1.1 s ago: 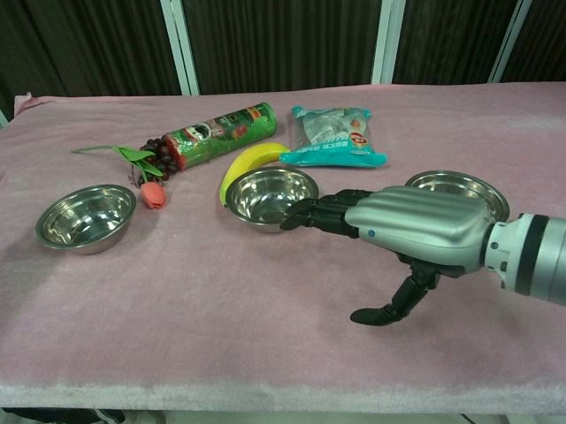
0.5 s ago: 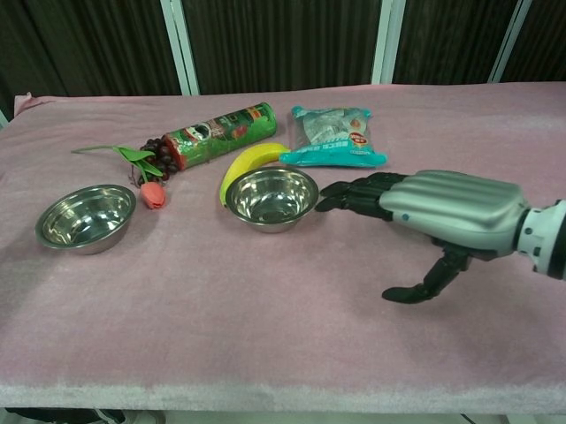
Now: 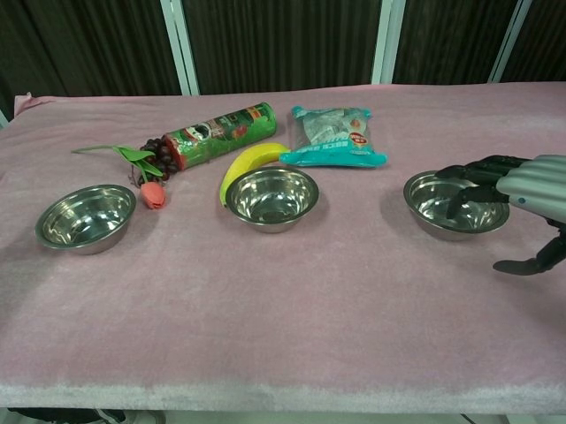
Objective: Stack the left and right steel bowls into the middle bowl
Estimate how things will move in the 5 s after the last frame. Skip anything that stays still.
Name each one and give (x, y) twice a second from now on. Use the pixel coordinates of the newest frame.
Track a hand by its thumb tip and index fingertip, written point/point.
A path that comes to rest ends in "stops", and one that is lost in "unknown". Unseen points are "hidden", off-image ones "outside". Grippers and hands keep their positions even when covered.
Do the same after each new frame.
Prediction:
steel bowl: (456, 205) (455, 203) (471, 186) (341, 139) (278, 179) (272, 200) stops
steel bowl: (86, 219) (86, 219) (86, 219) (86, 219) (86, 219) (86, 219) (86, 219) (85, 219) (87, 208) (134, 160) (238, 152)
left robot hand: outside outside outside outside outside outside outside (71, 260)/(94, 225) (79, 240)/(80, 230) (125, 196)/(122, 185) (227, 187)/(226, 176)
right robot hand: (495, 266)/(449, 216) (469, 236)/(463, 220) (449, 195)/(457, 185) (317, 151)/(326, 141) (249, 190)/(249, 174) (291, 202)/(259, 147) (366, 194)/(311, 102) outside outside outside outside

